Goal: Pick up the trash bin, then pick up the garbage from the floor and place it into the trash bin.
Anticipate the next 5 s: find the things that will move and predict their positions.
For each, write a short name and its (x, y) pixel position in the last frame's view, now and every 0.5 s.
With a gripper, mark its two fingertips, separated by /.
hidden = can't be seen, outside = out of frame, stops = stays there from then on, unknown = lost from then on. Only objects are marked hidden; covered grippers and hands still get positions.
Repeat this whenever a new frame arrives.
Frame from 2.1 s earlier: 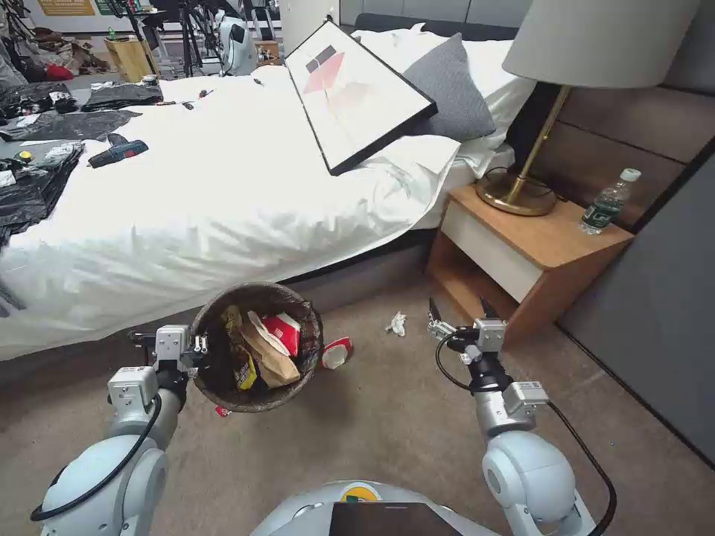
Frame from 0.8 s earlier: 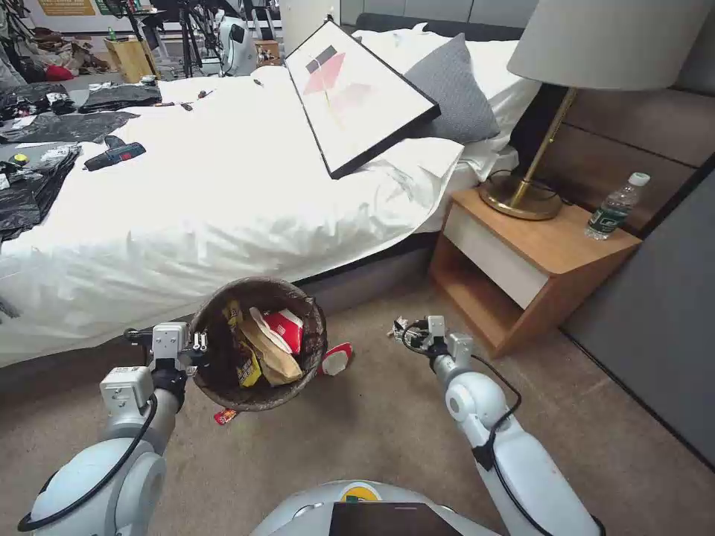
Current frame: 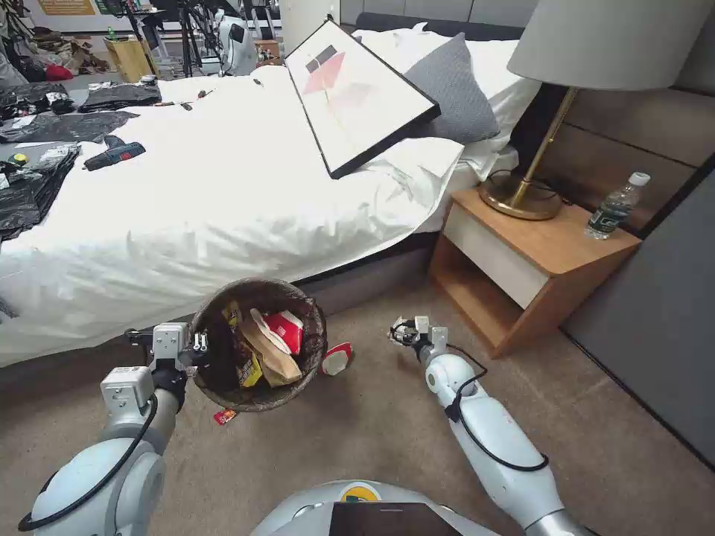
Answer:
robot's right gripper: (421, 328)/(390, 328) (415, 328)/(385, 329) (417, 325)/(387, 327) (416, 319)/(387, 321) (414, 322)/(386, 325) (413, 324)/(385, 327) (413, 326)/(385, 330) (405, 328)/(390, 330) (397, 331)/(397, 331) (400, 325)/(400, 325) (405, 308)/(405, 308)

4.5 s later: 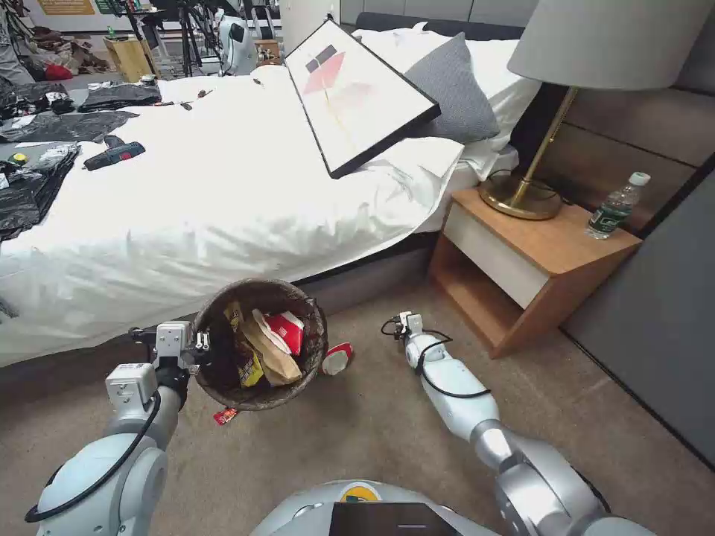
crumpled white tissue: hidden hidden (392, 259) (363, 260) (320, 275) (292, 293) (279, 305) (269, 317) (276, 336) (287, 350) (289, 354)
robot's right gripper: (400, 325)/(400, 325) (405, 308)/(405, 308) (414, 282)/(414, 282) (365, 267)/(365, 267) (321, 291)/(321, 291) (295, 309)/(295, 309) (286, 319)/(286, 319) (274, 332)/(273, 333) (272, 331)/(262, 345) (278, 319)/(252, 358) (286, 290)/(251, 335)

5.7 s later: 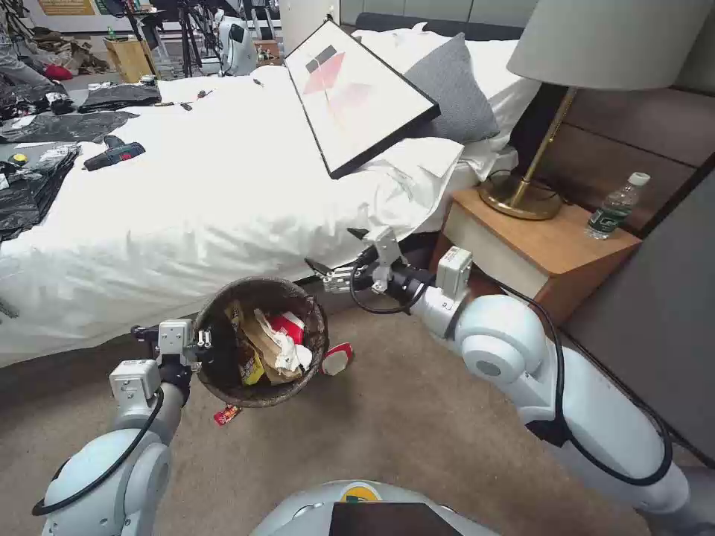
crushed red and white paper cup: (335, 360) (335, 360) (335, 360) (335, 360) (335, 360) (342, 360) (363, 361) (389, 364) stops
robot's right gripper: (347, 233)/(308, 263) (413, 244)/(372, 262) (483, 258)/(436, 263) (521, 300)/(468, 300) (523, 306)/(470, 305) (519, 304)/(467, 304) (517, 304)/(465, 304) (516, 304)/(465, 304) (505, 305)/(456, 307) (474, 295)/(431, 305) (447, 306)/(412, 324)

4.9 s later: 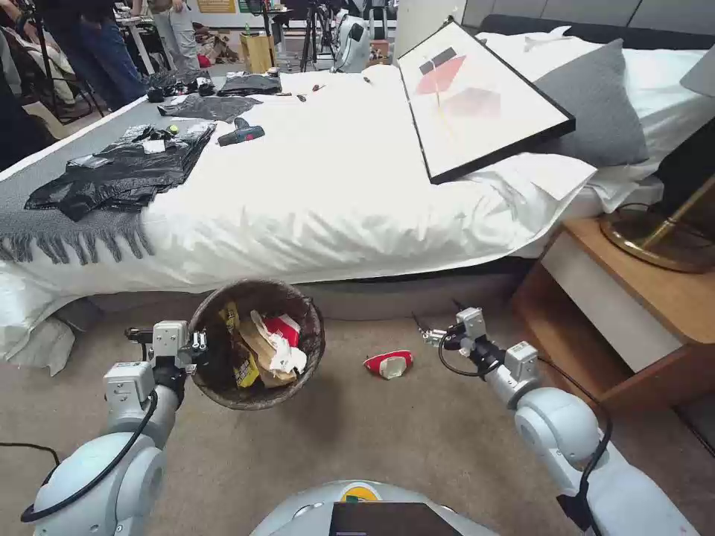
crushed red and white paper cup: (389, 364) (389, 364) (389, 364) (389, 364) (389, 364) (389, 364) (388, 363) (386, 363) (386, 362) (387, 362) (391, 347)
robot's right gripper: (449, 302)/(414, 319) (435, 325)/(404, 344) (417, 338)/(390, 360) (409, 336)/(387, 360) (411, 344)/(391, 368) (404, 353)/(386, 377) (396, 356)/(379, 380) (395, 351)/(378, 376) (387, 360)/(379, 372) (383, 366)/(383, 366) (390, 354)/(390, 354)

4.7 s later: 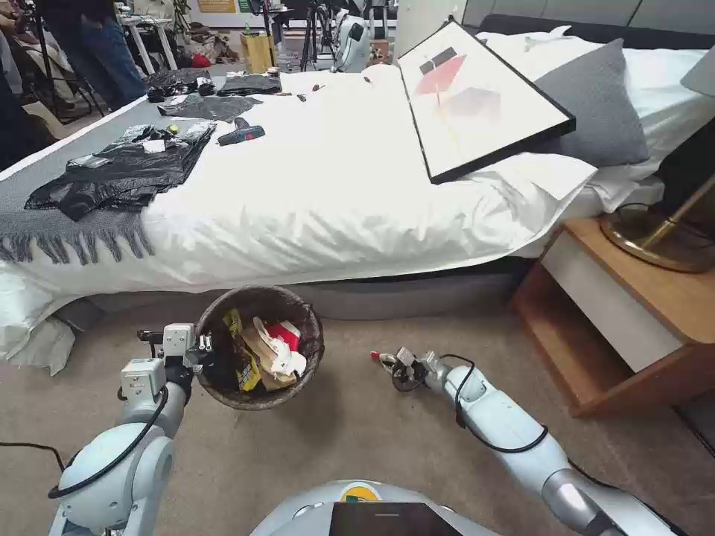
crushed red and white paper cup: (388, 362) (394, 337) (400, 312) (357, 297) (302, 284) (284, 306) (266, 328) (284, 356) stops
robot's right gripper: (384, 364)/(384, 364) (397, 340)/(397, 340) (396, 307)/(396, 307) (366, 274)/(366, 274) (298, 285)/(298, 285) (262, 318)/(262, 318) (256, 335)/(256, 335) (259, 327)/(248, 345) (269, 312)/(242, 354) (273, 294)/(242, 339) (297, 254)/(261, 292)

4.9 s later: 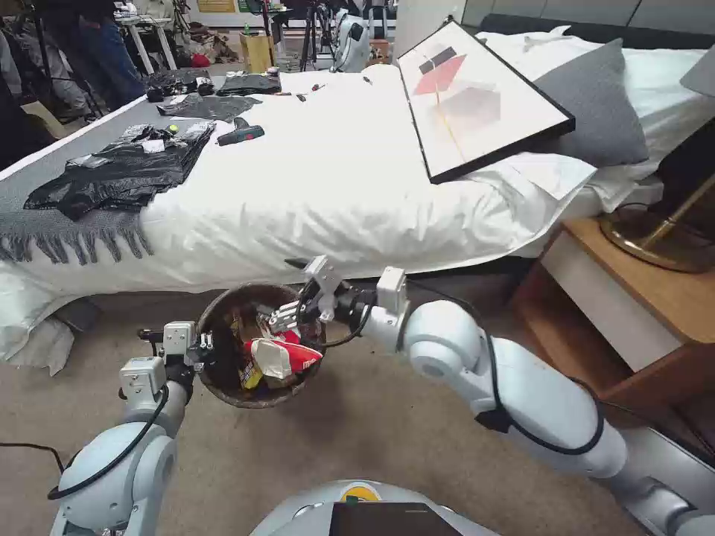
robot's right gripper: (289, 262)/(253, 302) (349, 238)/(310, 266) (440, 247)/(396, 262) (486, 288)/(437, 292) (499, 306)/(448, 307) (496, 302)/(446, 304) (490, 302)/(441, 304) (488, 303)/(439, 305) (486, 302)/(438, 304) (487, 303)/(439, 304) (484, 307)/(437, 309)

